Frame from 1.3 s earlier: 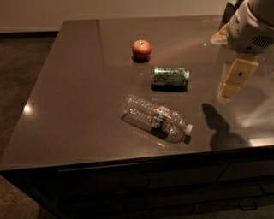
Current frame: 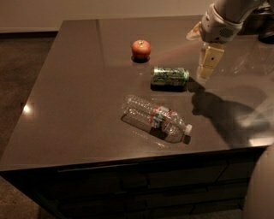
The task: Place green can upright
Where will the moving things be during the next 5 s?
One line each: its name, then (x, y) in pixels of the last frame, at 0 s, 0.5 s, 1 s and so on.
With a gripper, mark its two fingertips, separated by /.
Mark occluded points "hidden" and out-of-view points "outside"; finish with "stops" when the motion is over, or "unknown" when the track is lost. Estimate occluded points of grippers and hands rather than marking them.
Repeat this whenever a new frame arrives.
green can: (170, 77) (170, 77) (170, 77) (170, 77) (169, 78) (168, 76) (168, 68) (167, 61) (167, 56) (166, 54) (165, 52)
robot gripper: (201, 82)/(188, 38) (195, 84)/(182, 42) (192, 88)/(178, 50) (189, 93)/(175, 56) (184, 93)/(174, 64) (181, 89)/(173, 68) (182, 80)/(171, 58) (183, 71)/(170, 49) (183, 65)/(167, 44) (182, 61)/(164, 42) (180, 58)/(161, 40)

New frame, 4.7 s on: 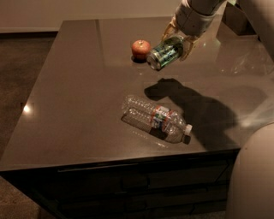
green can: (166, 53) (164, 51) (163, 49) (159, 46) (155, 42) (152, 39) (150, 37) (147, 37) (144, 36) (141, 36) (138, 37)
robot gripper: (182, 59)/(163, 41) (179, 58)/(160, 39) (177, 56)/(158, 38) (172, 48)/(152, 33) (166, 41)/(146, 30) (161, 34)/(142, 25) (156, 30)/(139, 23) (152, 28)/(137, 22) (147, 26)/(134, 21) (143, 25)/(131, 21) (137, 24)/(128, 24)

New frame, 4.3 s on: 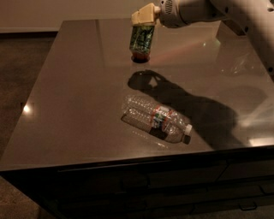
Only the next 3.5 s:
green can: (142, 35) (139, 37) (135, 40) (130, 45) (127, 51) (126, 57) (125, 62) (125, 62)
robot gripper: (144, 25)/(132, 20) (139, 24)/(129, 23) (133, 28)/(125, 29) (126, 32)/(119, 38) (122, 38)/(116, 46) (121, 43)/(114, 53) (120, 48)/(113, 57) (122, 47)/(112, 58)

